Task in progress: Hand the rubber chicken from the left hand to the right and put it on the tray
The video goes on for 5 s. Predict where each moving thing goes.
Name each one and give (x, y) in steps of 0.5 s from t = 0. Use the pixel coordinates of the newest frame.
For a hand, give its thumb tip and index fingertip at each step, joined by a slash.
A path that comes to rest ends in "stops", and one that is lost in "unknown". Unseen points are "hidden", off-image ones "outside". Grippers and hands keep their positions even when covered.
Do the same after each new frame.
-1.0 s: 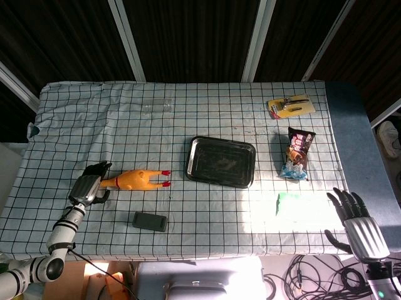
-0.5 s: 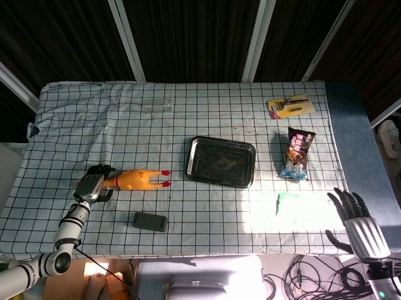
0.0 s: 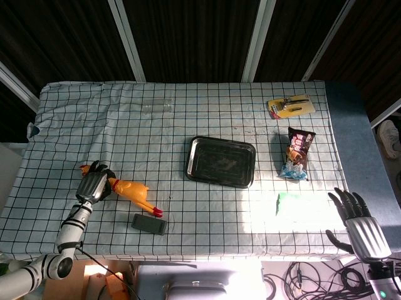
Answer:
orange rubber chicken: (126, 190) (127, 174) (128, 173) (135, 180) (142, 186) (146, 188) (148, 191) (150, 192) (147, 189) (145, 190) (147, 193)
left robot hand: (109, 187)/(114, 176) (103, 183)/(107, 170) (103, 183)/(107, 170) (112, 187)/(118, 176) (119, 192)/(126, 181) (123, 194)/(130, 183) stops
right robot hand: (327, 231)/(329, 193) (307, 225)/(306, 187) (240, 210)/(235, 173) (159, 203)/(148, 167) (159, 196)/(151, 168) (161, 196)/(157, 174) (165, 201)/(158, 176) (168, 204)/(157, 169) (163, 198)/(157, 176) (165, 206)/(153, 169) (161, 206)/(152, 175)

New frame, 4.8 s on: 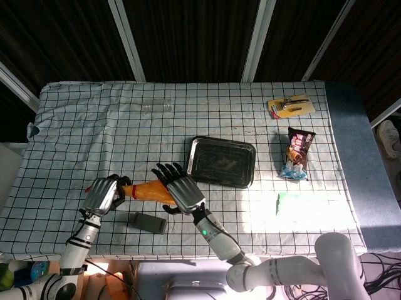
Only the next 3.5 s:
orange rubber chicken: (148, 192) (146, 194) (150, 189) (194, 165) (221, 157) (227, 157) (229, 158) (231, 162)
left robot hand: (122, 192)/(130, 182) (122, 193)/(130, 183) (120, 189)/(133, 169) (100, 197)/(101, 165) (88, 199)/(83, 162) (84, 197)/(80, 162) (77, 200)/(71, 165) (67, 204)/(61, 169)
right robot hand: (164, 206)/(152, 170) (157, 205)/(151, 182) (160, 200)/(156, 177) (208, 180)/(201, 155) (232, 170)/(228, 147) (235, 171)/(233, 145) (238, 173)/(235, 140) (242, 175)/(239, 139)

